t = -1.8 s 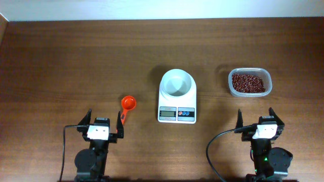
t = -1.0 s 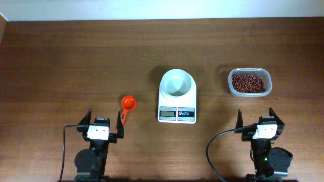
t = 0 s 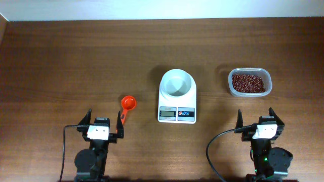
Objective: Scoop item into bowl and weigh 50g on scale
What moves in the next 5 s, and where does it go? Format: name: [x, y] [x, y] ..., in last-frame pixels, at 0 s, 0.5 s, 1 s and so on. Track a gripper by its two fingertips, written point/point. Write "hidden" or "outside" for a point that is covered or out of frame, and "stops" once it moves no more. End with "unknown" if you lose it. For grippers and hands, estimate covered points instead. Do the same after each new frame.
orange measuring scoop: [126, 111] [126, 111] [126, 111] [126, 111] [126, 111] [126, 111] [126, 111] [126, 111] [126, 105] [127, 100] [126, 104]
robot's left gripper: [91, 110]/[119, 112] [91, 110]/[119, 112] [91, 110]/[119, 112] [91, 110]/[119, 112] [83, 107]/[113, 108] [69, 63]/[103, 66] [116, 106]/[116, 106] [119, 120]/[131, 121] [125, 102]/[132, 102] [124, 103]/[132, 103] [126, 109]/[130, 109]

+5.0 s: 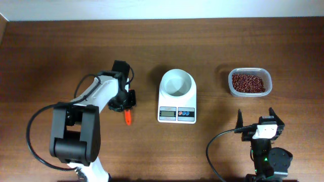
orange measuring scoop: [126, 104] [127, 66] [141, 67] [155, 69] [164, 71] [164, 71] [164, 70] [164, 70] [164, 72] [175, 69] [217, 69]
robot's left gripper: [126, 109]/[130, 109] [131, 71]/[133, 68] [148, 72]/[149, 68] [159, 74]/[160, 70] [169, 76]/[170, 72] [170, 76]/[171, 72] [168, 74]/[170, 70] [169, 74]/[170, 70] [169, 74]/[170, 70] [169, 75]/[170, 70] [157, 70]/[170, 56]
robot's right gripper: [241, 110]/[269, 108] [241, 110]/[269, 108] [243, 104]/[272, 101] [230, 67]/[247, 66] [174, 74]/[195, 70] [158, 85]/[167, 86] [159, 79]/[171, 81] [165, 70]/[171, 71] [166, 71]/[171, 72] [168, 72]/[168, 72] [223, 63]/[223, 63]

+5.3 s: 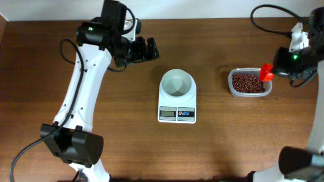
orange measuring scoop: [270, 71] [259, 83] stops
robot's left gripper: [135, 60]/[159, 55] [139, 61]/[164, 65] [140, 67]/[165, 71] [140, 66]/[165, 71] [141, 66]/[164, 71] [173, 90]/[173, 90] [160, 80]/[160, 80] [165, 99]/[165, 99] [181, 119]/[189, 142] [180, 117]/[185, 140] [180, 114]/[186, 137]
robot's right gripper: [274, 70]/[274, 70] [262, 78]/[262, 78] [260, 77]/[260, 77] [254, 81]/[261, 82] [271, 67]/[290, 71] [268, 77]/[288, 82] [261, 79]/[279, 84] [257, 77]/[282, 84] stops

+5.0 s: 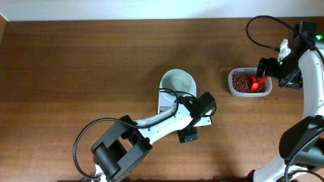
robot's left gripper: [180, 114]/[186, 137] [180, 115]/[185, 137] [184, 122]/[190, 144] [172, 114]/[188, 132] [121, 60]/[146, 64] [103, 77]/[126, 76] [139, 98]/[158, 108] [139, 103]/[155, 119] [152, 112]/[159, 132] [153, 109]/[159, 129] [152, 106]/[154, 128]

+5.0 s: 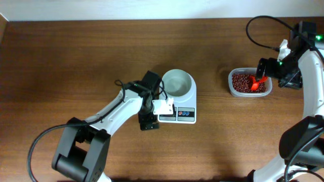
robot's right gripper: [257, 77]/[282, 85] [257, 77]/[282, 85] [257, 77]/[282, 85] [257, 77]/[282, 84] [257, 73]/[281, 80] [254, 74]/[278, 83] [253, 83]/[277, 92] [254, 78]/[269, 84] [259, 79]/[261, 80] [259, 78]/[259, 78] [263, 82]/[263, 82]

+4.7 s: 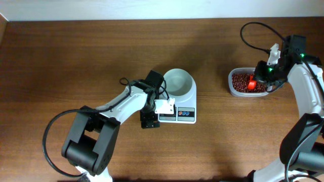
orange measuring scoop: [255, 81] [259, 83] [260, 83] stops
robot's left gripper: [153, 106]/[154, 127] [153, 106]/[154, 127] [153, 106]/[154, 127] [153, 106]/[154, 127] [153, 106]/[154, 127] [153, 104]/[155, 126] [154, 104]/[155, 125] [154, 104]/[155, 125] [154, 98]/[156, 121] [153, 105]/[155, 127] [153, 105]/[155, 127]
robot's right gripper: [255, 78]/[255, 78] [264, 82]/[264, 82] [265, 80]/[265, 80] [272, 83]/[272, 83] stops

